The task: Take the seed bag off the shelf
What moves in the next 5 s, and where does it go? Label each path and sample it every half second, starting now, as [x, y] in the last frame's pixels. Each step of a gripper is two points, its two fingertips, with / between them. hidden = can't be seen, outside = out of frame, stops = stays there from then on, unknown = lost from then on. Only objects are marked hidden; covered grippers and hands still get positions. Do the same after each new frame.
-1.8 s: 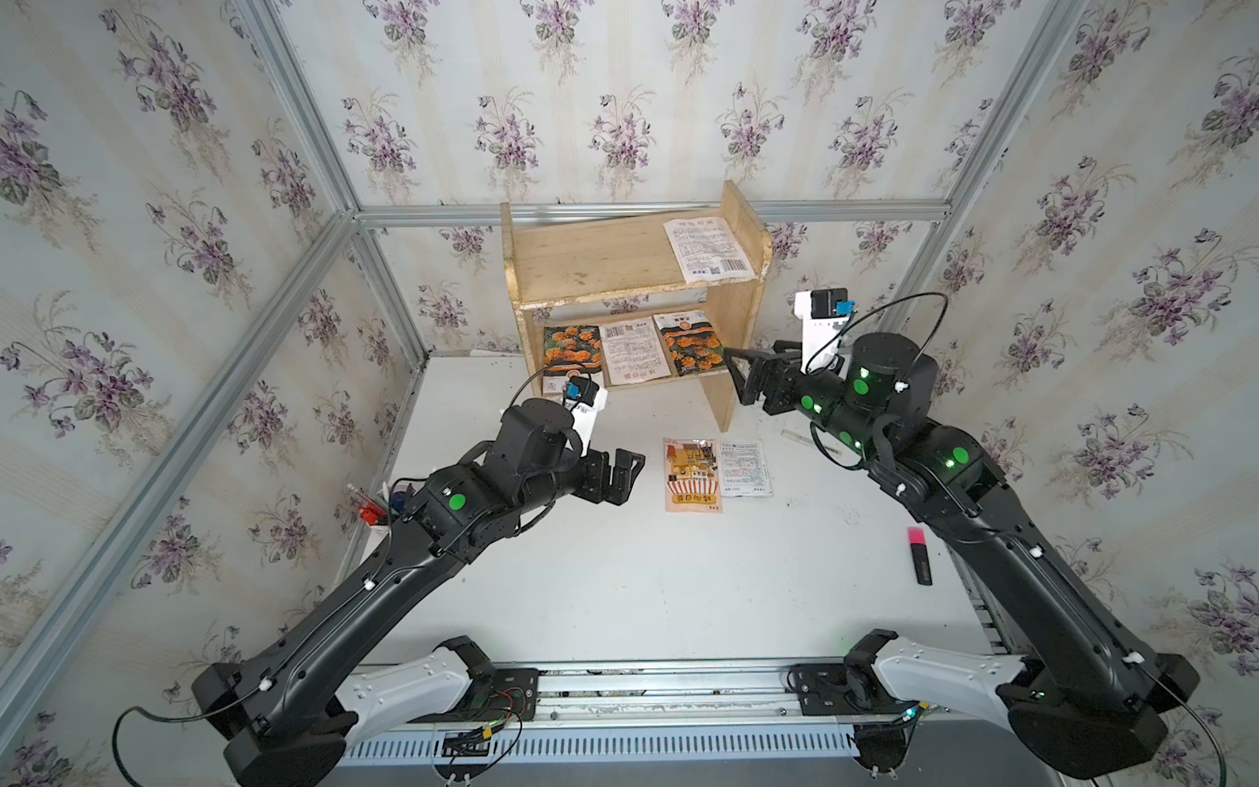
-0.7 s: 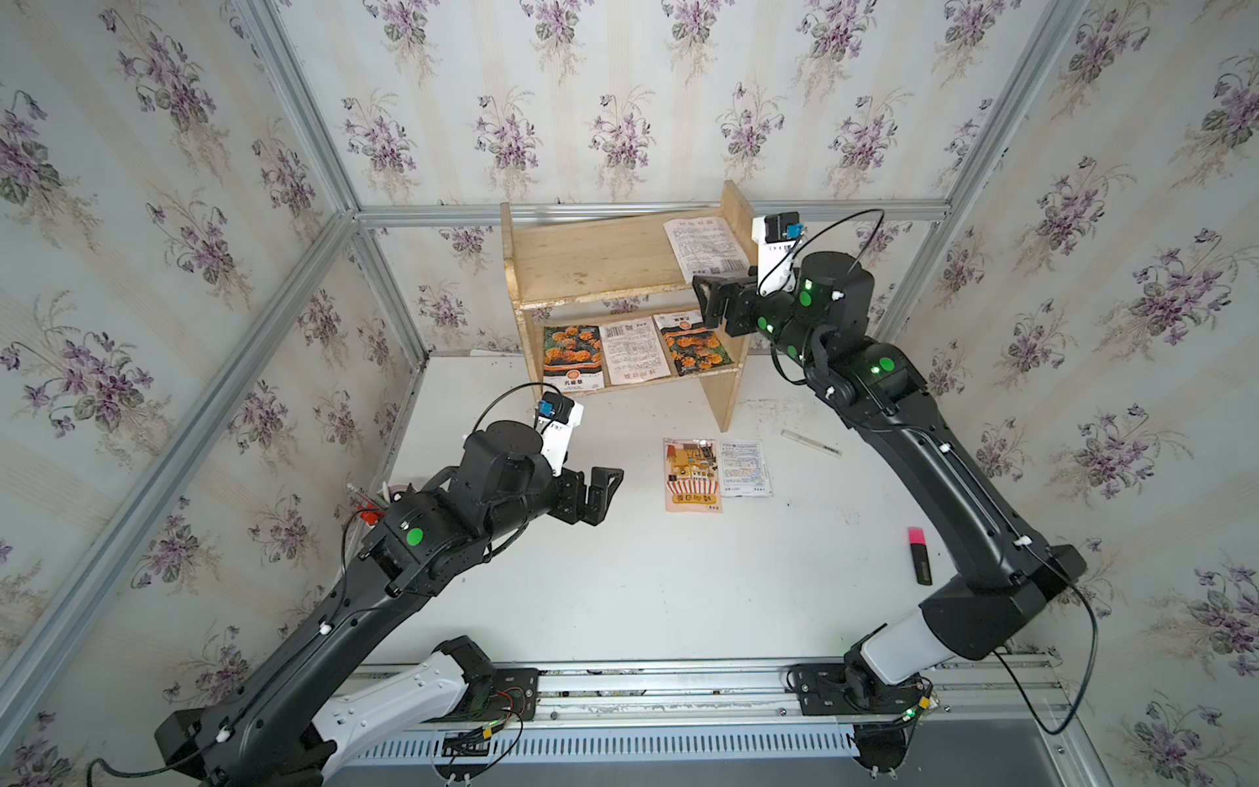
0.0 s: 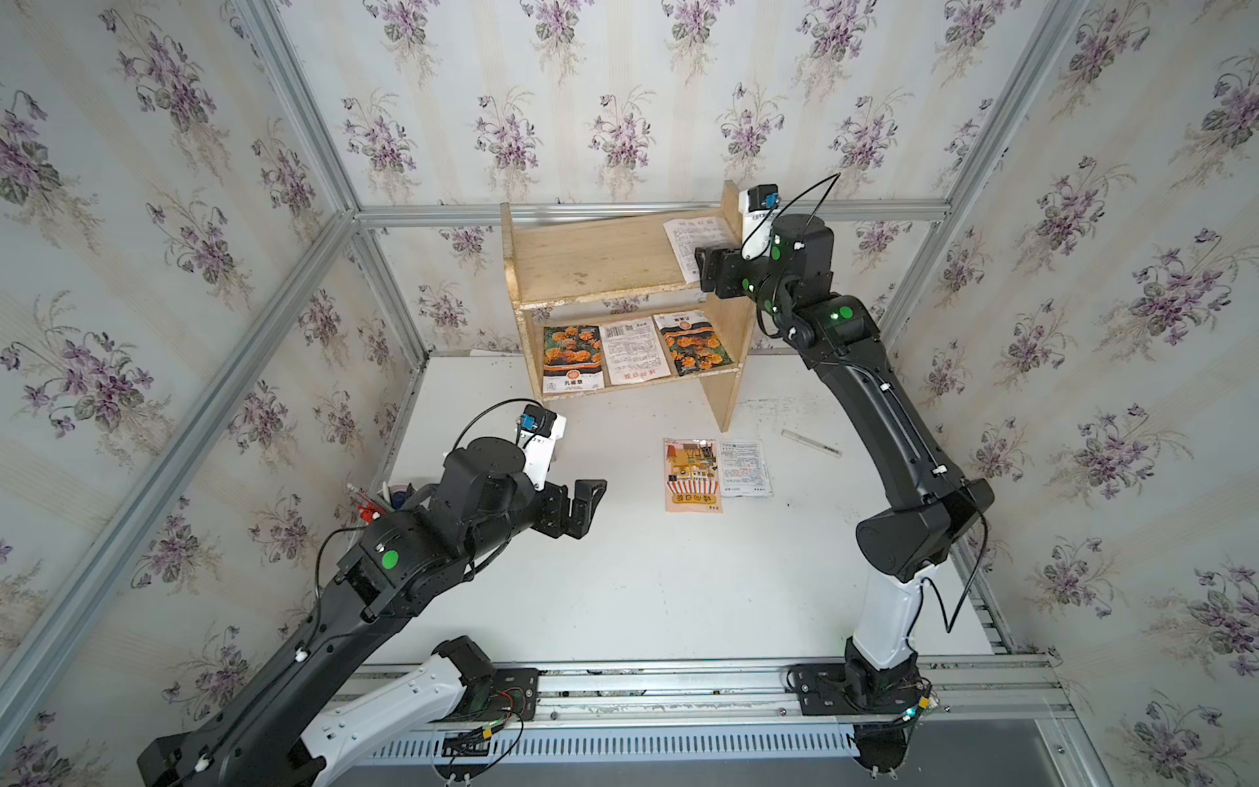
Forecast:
robot's left gripper: [549, 465]/[604, 485] [550, 463]/[605, 484] [548, 463]/[603, 484] [545, 464]/[601, 485] [545, 464]/[600, 485] [542, 470]/[597, 493] [528, 470]/[584, 492] [524, 472]/[580, 496] [531, 473]/[586, 497] [538, 478]/[592, 505] [546, 475]/[598, 500]
robot's right gripper: [696, 251]/[741, 246] [694, 256]/[737, 251] [689, 264]/[728, 258] [685, 277]/[721, 269] [694, 265]/[734, 258] [758, 261]/[790, 268] [749, 276]/[768, 288] [736, 277]/[749, 290] [725, 281]/[735, 291] [725, 273]/[731, 280] [731, 276]/[732, 277]

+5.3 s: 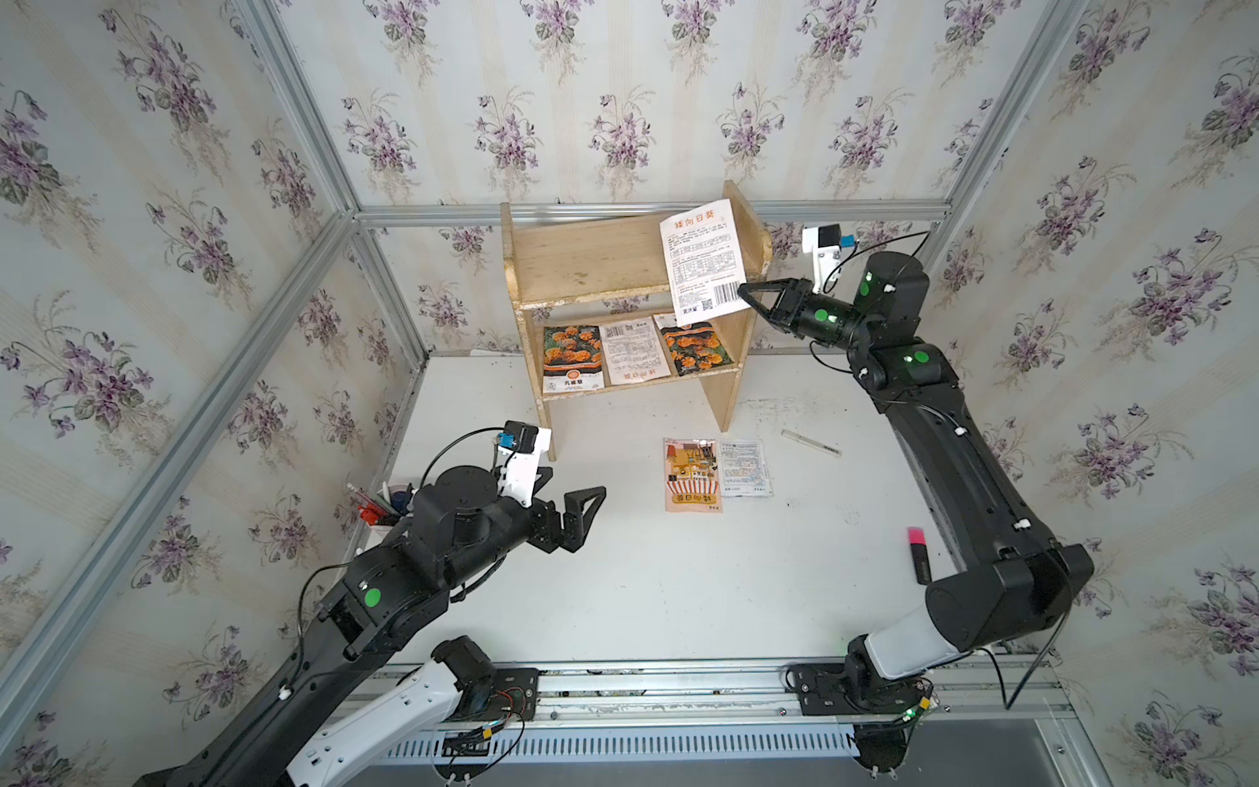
white printed seed bag: [704, 262] [687, 327] [670, 388] [660, 406] [653, 413] [655, 444] [649, 480] [648, 487] [644, 485] [638, 479] [635, 478]
robot's left gripper: [553, 471]/[604, 491] [587, 452]/[631, 467] [610, 436]/[642, 455] [630, 432]/[640, 441] [633, 435]/[634, 436] [644, 459]/[645, 460] [637, 492]/[638, 492] [641, 495]/[642, 495] [634, 487]/[635, 487] [623, 485]/[625, 485] [618, 478]/[621, 478]
robot's right gripper: [741, 290]/[741, 290] [740, 349]/[740, 349] [728, 417]/[727, 417] [714, 447]/[714, 446] [714, 445]/[714, 444] [723, 458]/[735, 444] [720, 490]/[749, 473] stops

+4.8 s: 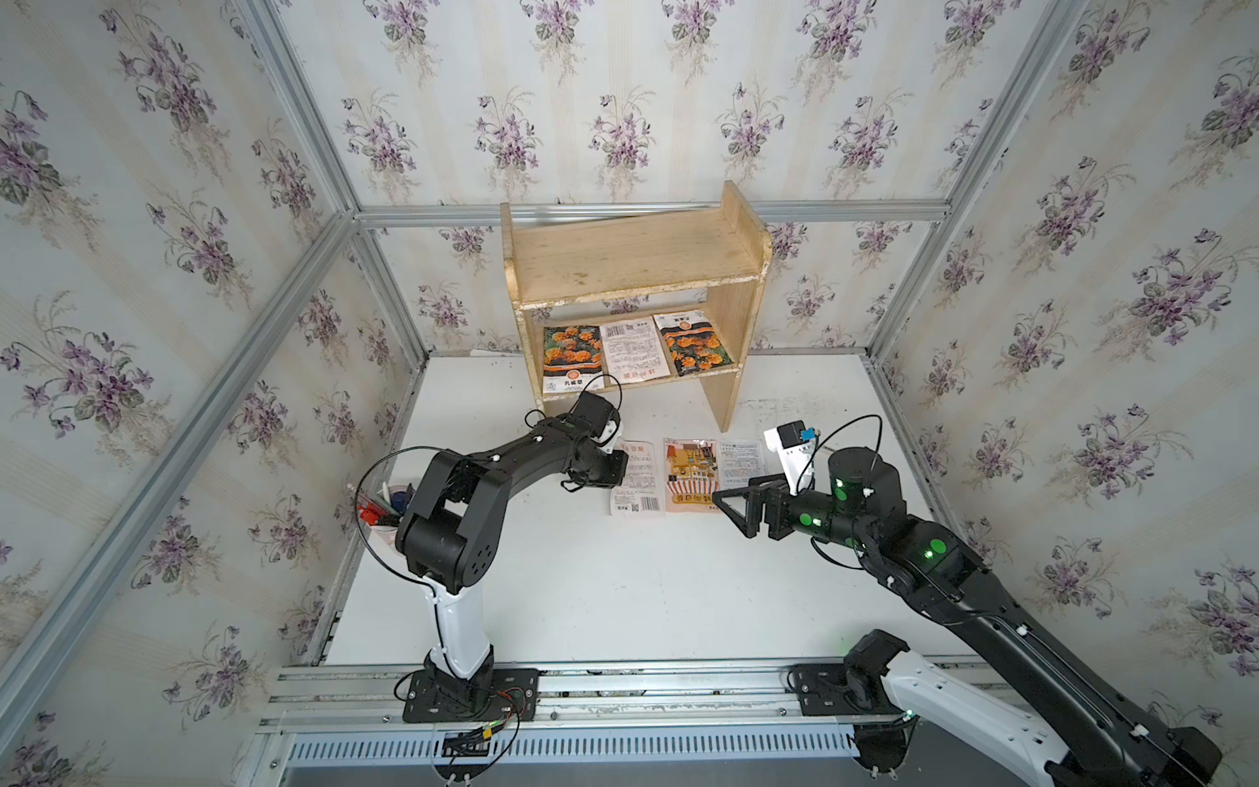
robot's left gripper: [619, 481]/[621, 481] [611, 479]/[621, 480] [595, 473]/[619, 475] [592, 472]/[638, 480] [569, 478]/[616, 491] [542, 485]/[591, 502] [529, 494]/[579, 511] stops
robot's right gripper: [714, 496]/[749, 483] [715, 497]/[750, 484] [715, 498]/[751, 486] [707, 475]/[744, 466] [683, 409]/[727, 400] [665, 367]/[710, 358] [673, 346]/[716, 338] [672, 339]/[714, 332] [674, 348]/[714, 341] [665, 358]/[705, 351] [661, 357]/[704, 351]

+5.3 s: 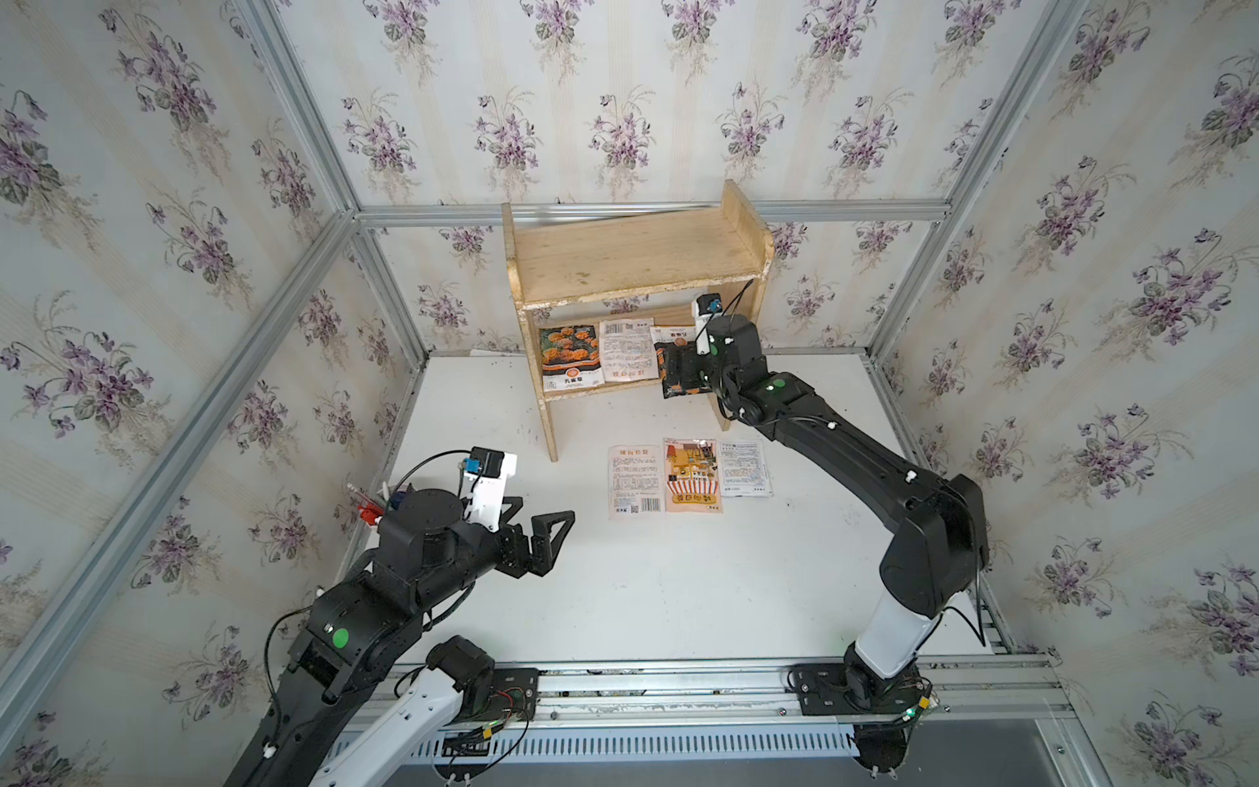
orange marigold seed bag: [685, 362] [685, 362] [685, 362] [685, 362] [683, 362] [683, 360] [694, 362] [700, 380] [704, 403] [693, 424] [659, 443]
robot's left gripper: [524, 501]/[574, 516] [529, 501]/[578, 517] [536, 504]/[583, 521] [535, 505]/[582, 522] [536, 507]/[583, 523] [536, 507]/[584, 523] [536, 507]/[584, 523] [558, 501]/[601, 513] [581, 493]/[618, 502] [599, 468]/[625, 479] [615, 454]/[632, 465]
robot's right gripper: [666, 351]/[710, 345] [724, 365]/[760, 371] [718, 376]/[741, 386] [707, 370]/[721, 380] [705, 370]/[714, 378] [707, 374]/[709, 375] [724, 374]/[725, 375] [736, 386]/[737, 386] [743, 412]/[744, 413] [735, 448]/[735, 448] [708, 463]/[707, 463]

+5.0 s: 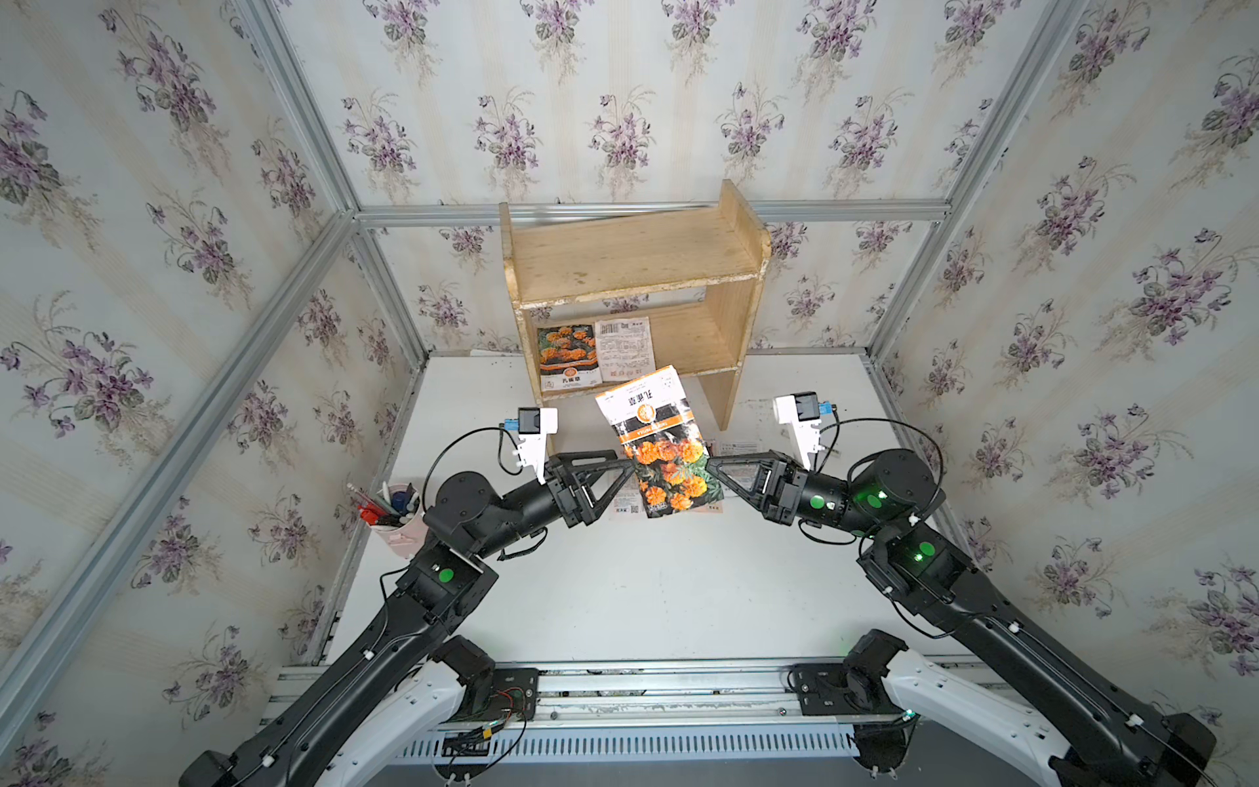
orange marigold seed bag: [659, 443] [658, 441] [655, 441] [639, 453] [608, 498] [587, 498] stops
robot's left gripper: [615, 454]/[632, 465] [631, 456]/[638, 462] [633, 457]/[635, 459] [620, 467]/[621, 467] [594, 504]/[595, 504] [567, 505]/[569, 505] [572, 496]/[573, 496] [567, 490]/[569, 490] [556, 490]/[566, 491] [532, 484]/[569, 488] [535, 479]/[585, 483]
robot's right gripper: [708, 464]/[707, 463] [706, 459]/[706, 459] [705, 460]/[705, 460] [702, 461]/[705, 457] [697, 480]/[724, 467] [701, 505]/[734, 492] [698, 507]/[733, 494] [697, 510]/[732, 497] [697, 512]/[732, 498] [696, 510]/[731, 497] [660, 464]/[701, 452]

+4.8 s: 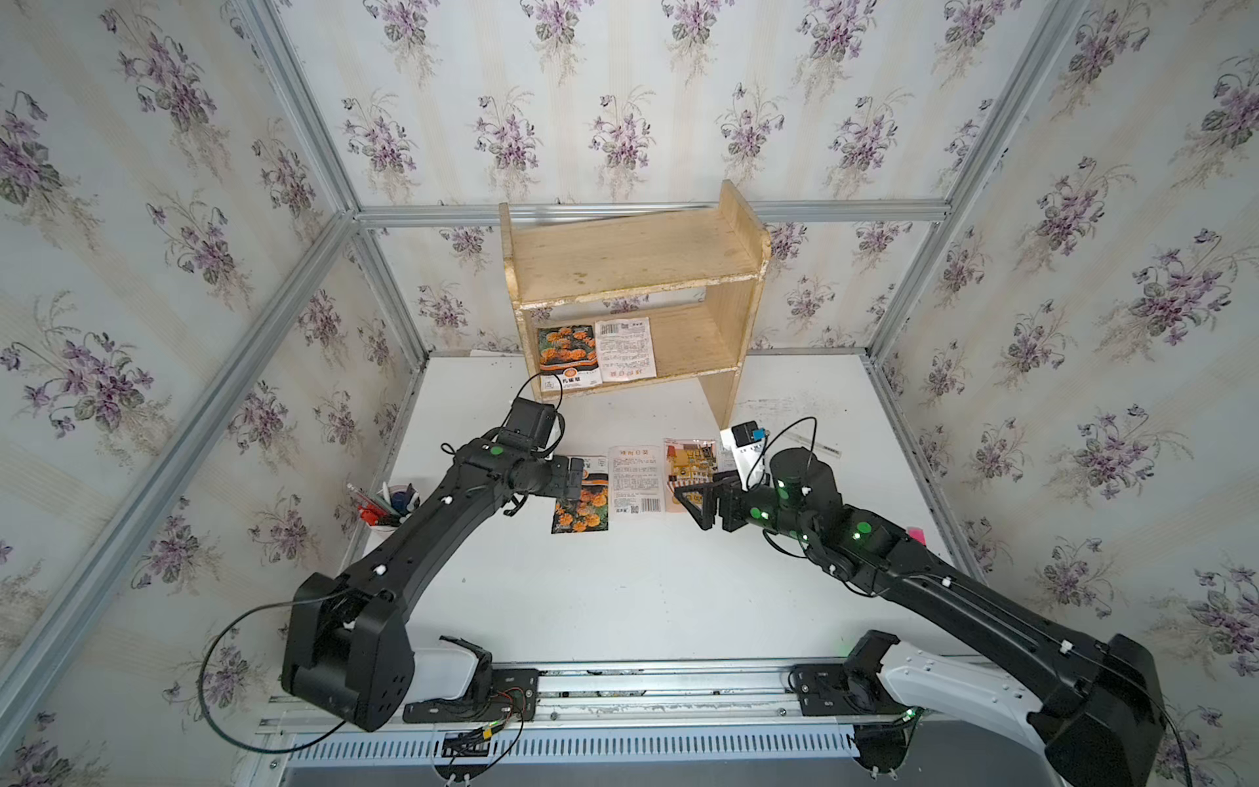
robot's left gripper: [527, 475]/[577, 480] [542, 482]/[592, 489] [537, 490]/[586, 500] [522, 498]/[573, 507] [530, 502]/[579, 508] stops
robot's right gripper: [676, 490]/[713, 477] [641, 423]/[686, 412] [608, 376]/[655, 363] [607, 359]/[653, 346] [612, 367]/[656, 352] [630, 376]/[675, 362] [644, 361]/[690, 351] [685, 372]/[716, 377] [671, 377]/[689, 384] [663, 374]/[673, 377] [666, 375]/[667, 375]

